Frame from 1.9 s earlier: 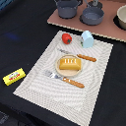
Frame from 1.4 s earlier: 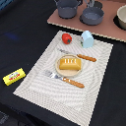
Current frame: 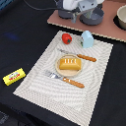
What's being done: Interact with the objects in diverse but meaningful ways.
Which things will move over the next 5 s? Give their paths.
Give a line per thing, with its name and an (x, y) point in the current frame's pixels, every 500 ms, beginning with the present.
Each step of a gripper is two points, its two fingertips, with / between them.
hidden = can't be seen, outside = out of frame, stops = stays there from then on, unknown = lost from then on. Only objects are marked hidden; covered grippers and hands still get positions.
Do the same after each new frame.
red toy tomato: (67, 39) (67, 39) (67, 39) (67, 39) (67, 39) (69, 37) (70, 31) (69, 26) (62, 31) (58, 43) (60, 57)
gripper: (76, 18)/(89, 14) (68, 30)/(82, 26) (61, 37)/(75, 34) (61, 38)/(74, 34) (62, 41)/(74, 37) (65, 40)/(73, 37) (67, 34)/(75, 31) (64, 26)/(74, 23) (57, 31)/(68, 29) (49, 44)/(60, 41) (53, 57)/(65, 54)

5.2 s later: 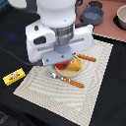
red toy tomato: (62, 63) (61, 78) (58, 89) (56, 92) stops
gripper: (55, 63)/(67, 60) (54, 77)/(66, 74) (50, 90)/(62, 88) (49, 92)/(64, 89) (51, 88)/(74, 84) (46, 73)/(72, 69) (38, 63)/(64, 60) (31, 62)/(55, 60) (26, 67)/(48, 64) (26, 70)/(44, 62) (27, 71)/(40, 58)

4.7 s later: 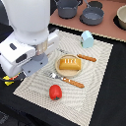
yellow butter box: (14, 77) (14, 77) (14, 77) (14, 77) (14, 77) (14, 77) hidden hidden hidden (22, 66) (38, 49)
gripper: (26, 71)/(43, 60) (25, 71)/(38, 57) (17, 71)/(30, 57) (20, 73)/(24, 56) (20, 74)/(18, 58) (17, 76)/(12, 61) (15, 80)/(11, 66) (14, 80)/(12, 69) (14, 77)/(12, 72) (19, 67)/(17, 62) (39, 46)/(35, 42)

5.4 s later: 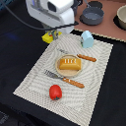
yellow butter box: (52, 36) (62, 30) (66, 29) (65, 32) (64, 36) (65, 39) stops
gripper: (53, 36)/(48, 32) (65, 29)/(59, 27) (69, 29)/(64, 26) (67, 33)/(64, 29) (66, 37)/(63, 33) (71, 37)/(65, 28) (80, 26)/(74, 17) (88, 26)/(81, 16) (94, 27)/(87, 18) (98, 31)/(92, 20) (95, 35)/(91, 24)

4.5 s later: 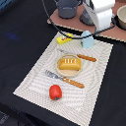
light blue milk carton: (87, 40) (87, 40) (87, 40) (87, 40) (86, 38) (84, 36) (82, 33) (76, 34) (67, 38) (57, 45) (49, 50)
gripper: (98, 31)/(92, 20) (95, 35)/(91, 24) (91, 39)/(87, 28) (90, 42)/(86, 30) (88, 42)/(86, 34) (90, 39)/(89, 31) (84, 34)/(85, 27) (77, 34)/(78, 26) (67, 39)/(69, 32) (58, 46)/(61, 38) (51, 51)/(55, 43)

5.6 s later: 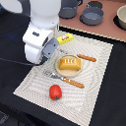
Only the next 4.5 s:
light blue milk carton: (42, 55) (40, 56) stops
gripper: (42, 56)/(47, 48) (38, 57)/(43, 50) (36, 56)/(45, 45) (47, 51)/(56, 39) (61, 52)/(69, 39) (69, 57)/(76, 43) (68, 61)/(74, 47) (67, 66)/(74, 52) (69, 70)/(76, 56) (67, 71)/(74, 57)

